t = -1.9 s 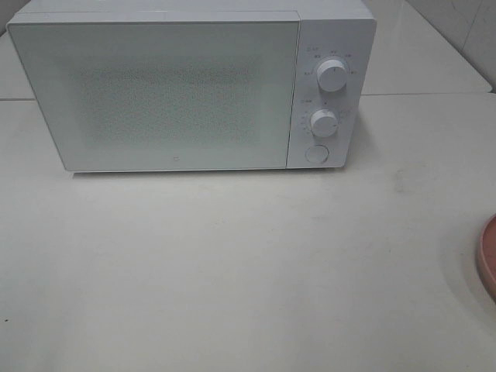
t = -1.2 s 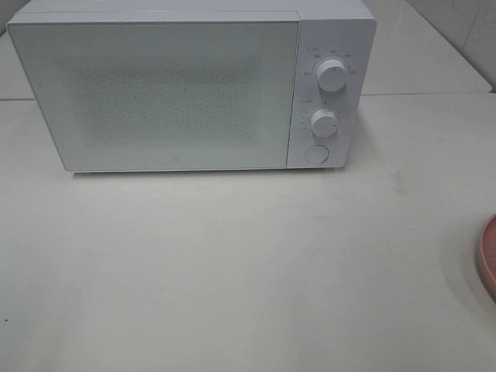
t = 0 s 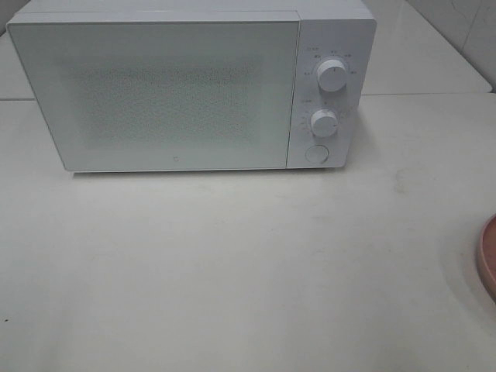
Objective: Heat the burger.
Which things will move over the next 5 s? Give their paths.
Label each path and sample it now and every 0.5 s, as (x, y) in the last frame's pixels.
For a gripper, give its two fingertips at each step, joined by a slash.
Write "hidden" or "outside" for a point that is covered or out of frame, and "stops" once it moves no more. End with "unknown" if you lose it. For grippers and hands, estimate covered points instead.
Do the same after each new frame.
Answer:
black robot gripper: outside outside outside (443, 130)/(449, 118) (396, 125)/(402, 114) (367, 137)/(374, 128) (349, 156)/(355, 148) (334, 171)/(340, 165) (338, 163)/(344, 156) (352, 170)/(355, 160) (353, 189)/(353, 182)

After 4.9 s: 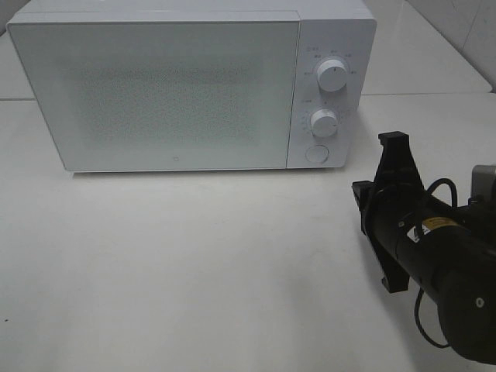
white microwave door: (165, 95) (165, 95) (165, 95) (165, 95) (165, 95) (164, 98) (163, 105) (161, 113) (134, 144) (110, 162) (91, 177)
black robot gripper: (356, 191)/(356, 184) (344, 181)/(344, 175) (332, 171)/(332, 165) (324, 165)/(324, 159) (318, 161)/(318, 155) (314, 158)/(314, 153) (314, 158)/(314, 152) (313, 157)/(313, 152) (314, 156)/(314, 151) (316, 153)/(316, 147) (318, 153)/(318, 147)

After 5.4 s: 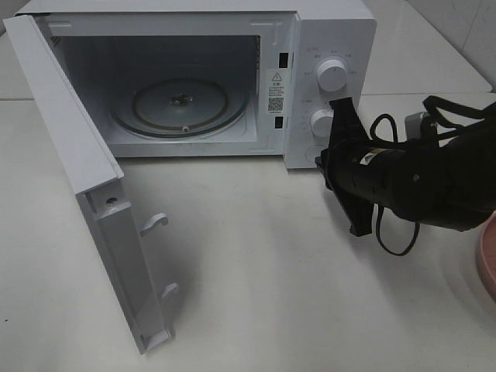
black robot gripper: (318, 164)/(318, 158) (301, 196)/(302, 191) (300, 240)/(305, 234) (332, 244)/(340, 237) (392, 254)/(405, 245) (451, 265)/(470, 253) (468, 277)/(494, 261) (459, 290)/(494, 270) (457, 297)/(494, 276) (480, 294)/(494, 282) (486, 293)/(494, 284)

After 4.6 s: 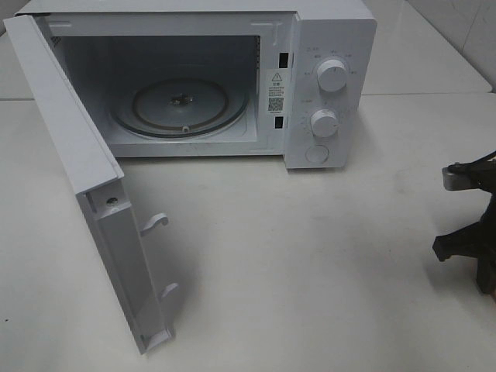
pink plate: (494, 263) (494, 263) hidden hidden hidden (474, 220) (419, 223) (367, 211) (337, 206) (308, 201) (281, 195)
burger: hidden hidden hidden hidden hidden (474, 174) (409, 173) (356, 166) (321, 166) (287, 166) (257, 163)
black robot gripper: (485, 293)/(494, 284) (486, 293)/(494, 284) (494, 280)/(494, 272) (494, 262)/(494, 254) (494, 242)/(494, 232) (463, 246)/(468, 232) (421, 249)/(425, 232) (384, 236)/(387, 220) (364, 232)/(368, 216) (345, 228)/(349, 212) (328, 220)/(331, 204)

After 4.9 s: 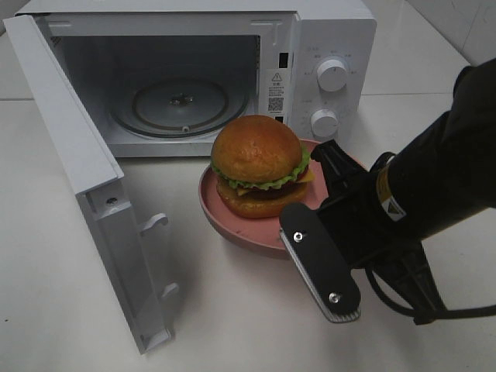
pink plate: (284, 198) (266, 184) (245, 172) (222, 162) (202, 147) (183, 129) (179, 115) (177, 105) (178, 101) (178, 99) (181, 103)
burger: (260, 166) (245, 153) (226, 142) (204, 133) (185, 119) (169, 102) (164, 88) (162, 79) (164, 74) (162, 74) (164, 78)
black robot gripper: (329, 224)/(333, 208) (321, 203)/(324, 188) (302, 187)/(304, 173) (275, 175)/(277, 162) (248, 158)/(250, 146) (221, 138)/(223, 126) (208, 126)/(210, 115) (197, 118)/(199, 107) (191, 117)/(192, 106) (185, 116)/(186, 105) (195, 131)/(195, 89)

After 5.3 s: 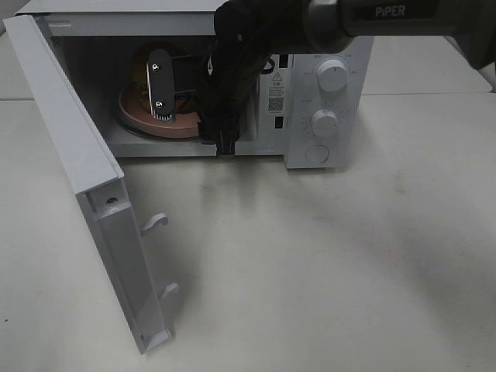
black robot gripper: (202, 134)/(202, 84) (225, 153)/(229, 74) (252, 170)/(268, 76) (299, 193)/(326, 103) (359, 221)/(397, 146) outside outside outside outside outside outside

